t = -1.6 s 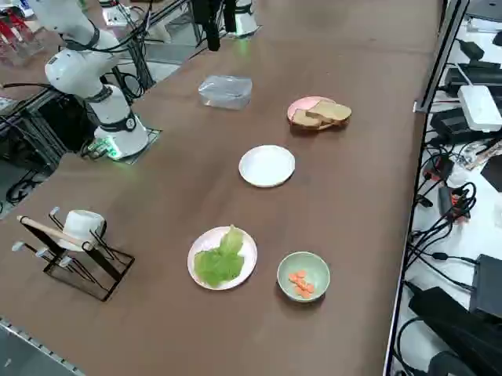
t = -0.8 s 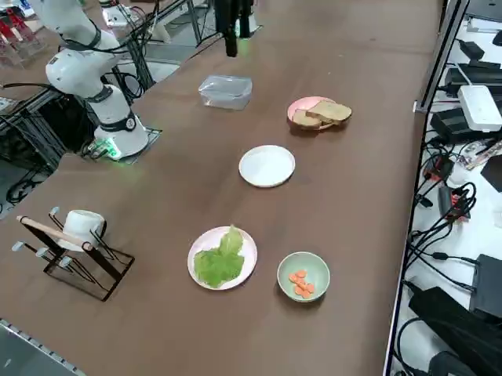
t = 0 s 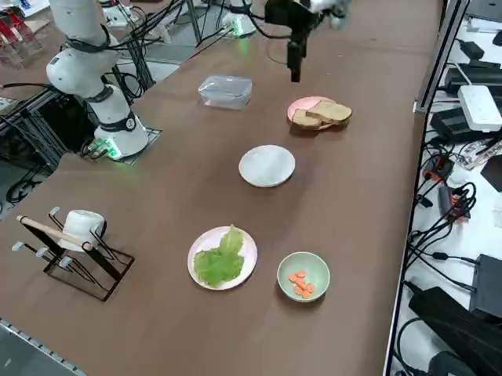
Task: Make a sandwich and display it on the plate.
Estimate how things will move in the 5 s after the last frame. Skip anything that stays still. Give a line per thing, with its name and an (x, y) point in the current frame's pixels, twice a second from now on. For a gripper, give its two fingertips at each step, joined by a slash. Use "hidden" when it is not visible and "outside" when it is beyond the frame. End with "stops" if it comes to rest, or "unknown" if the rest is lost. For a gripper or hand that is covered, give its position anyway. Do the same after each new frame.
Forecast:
gripper: (296, 81)/(303, 57) (311, 101)/(312, 74) (314, 117)/(311, 89) (327, 114)/(325, 85) (336, 125)/(335, 100) (339, 130)/(340, 107) (341, 133)/(344, 109) (342, 131)/(345, 109) (343, 128)/(345, 110) (344, 124)/(345, 114) (346, 118)/(346, 115)

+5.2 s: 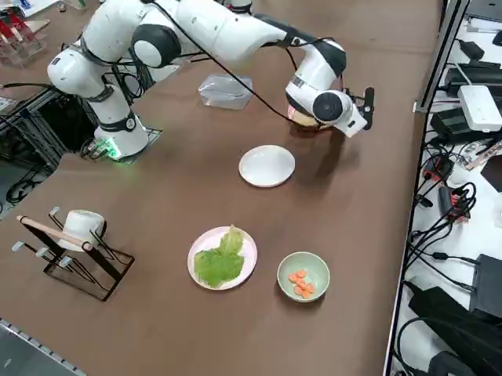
slice of bread: hidden (333, 67) (333, 67) hidden hidden hidden hidden hidden hidden (260, 163) (262, 164)
gripper: (349, 113)/(349, 110) (354, 97)/(354, 95) (357, 75)/(357, 72) (339, 88)/(340, 86) (317, 123)/(318, 120) (286, 143)/(288, 141) (267, 158)/(268, 156) (272, 158)/(273, 156) (273, 161)/(274, 159) (274, 163)/(275, 161) (276, 166)/(277, 164)

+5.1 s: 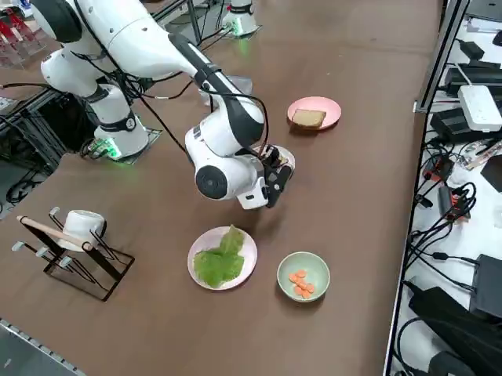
gripper: (276, 166)/(277, 164) (277, 165)/(278, 163) (276, 162)/(277, 160) (276, 163)/(277, 161) (277, 166)/(280, 160) (273, 175)/(283, 151) (279, 176)/(290, 149) (283, 183)/(292, 154) (270, 205)/(276, 175) (244, 241)/(251, 210) (239, 264)/(246, 232)

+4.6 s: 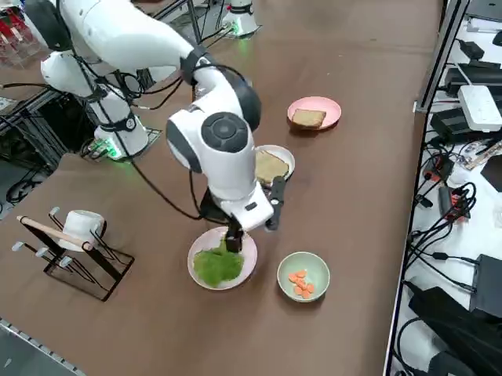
green bowl: (304, 277) (304, 277) (304, 277) (304, 277) (305, 280) (310, 275) (318, 241) (310, 199) (302, 157) (292, 142) (282, 139)
orange carrot slices: (301, 284) (301, 284) (301, 284) (301, 284) (303, 287) (308, 283) (317, 250) (309, 208) (301, 165) (291, 149) (286, 146)
gripper: (237, 249)/(244, 218) (247, 268)/(252, 236) (289, 263)/(283, 237) (307, 273)/(293, 249) (305, 279)/(293, 258) (302, 270)/(301, 269) (312, 222)/(311, 221) (310, 156)/(310, 155) (302, 133)/(302, 132) (296, 124)/(296, 122) (284, 119)/(284, 118)

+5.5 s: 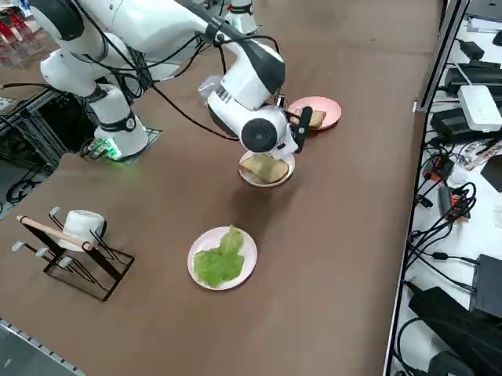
green bowl: (273, 141) (271, 142) (270, 142) (268, 143) (269, 143) (270, 143) (269, 141) (265, 136) (268, 134) (274, 141) (285, 170)
gripper: (279, 116)/(279, 115) (274, 119)/(274, 117) (273, 123)/(273, 121) (273, 126)/(273, 125) (272, 129)/(272, 128) (272, 127)/(272, 126) (271, 125)/(271, 124) (265, 119)/(264, 118) (262, 118)/(262, 117) (271, 118)/(271, 117) (280, 135)/(280, 134)

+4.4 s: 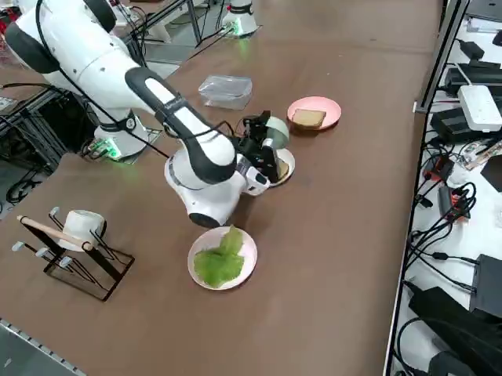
green bowl: (271, 134) (283, 162) (294, 191) (305, 219) (300, 244) (295, 269) (289, 294) stops
gripper: (269, 117)/(268, 116) (277, 126)/(277, 125) (289, 168)/(289, 167) (300, 203)/(300, 201) (292, 244)/(292, 243) (288, 273)/(288, 271) (286, 282)/(285, 279) (292, 289)/(285, 268) (290, 266)/(281, 237) (256, 236)/(252, 207) (219, 247)/(220, 219)

